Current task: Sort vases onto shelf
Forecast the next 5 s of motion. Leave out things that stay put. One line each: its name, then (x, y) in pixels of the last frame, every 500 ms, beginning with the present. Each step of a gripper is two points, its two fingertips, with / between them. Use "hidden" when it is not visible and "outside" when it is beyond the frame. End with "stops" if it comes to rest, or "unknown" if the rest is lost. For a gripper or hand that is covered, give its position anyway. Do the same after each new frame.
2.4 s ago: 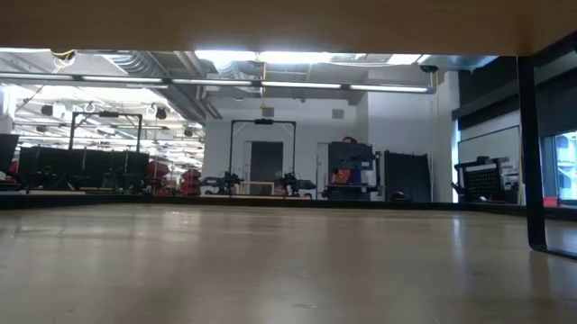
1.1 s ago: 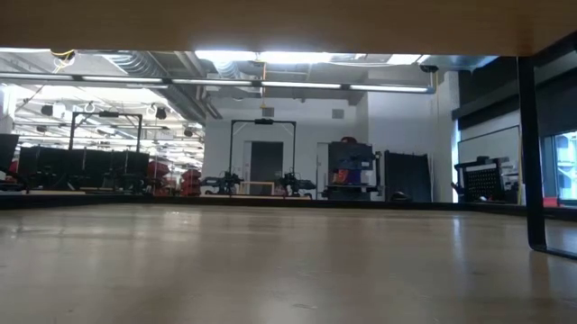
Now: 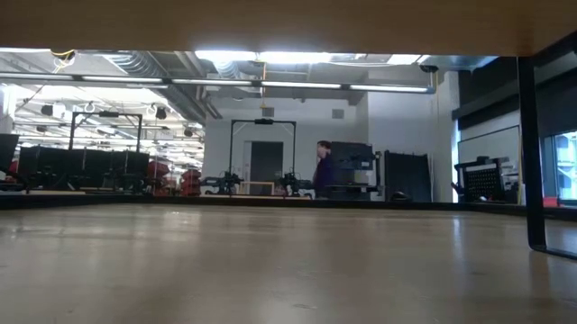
left gripper: outside outside outside outside outside (124, 31)/(137, 47) (124, 33)/(136, 48) (126, 42)/(137, 55) (129, 54)/(138, 67) (132, 67)/(139, 78) (132, 67)/(139, 78)
right gripper: outside outside outside outside outside (453, 79)/(452, 59) (452, 96)/(449, 76) (450, 116)/(446, 100) (446, 131)/(444, 121) (443, 146)/(442, 141) (444, 156)/(443, 153)

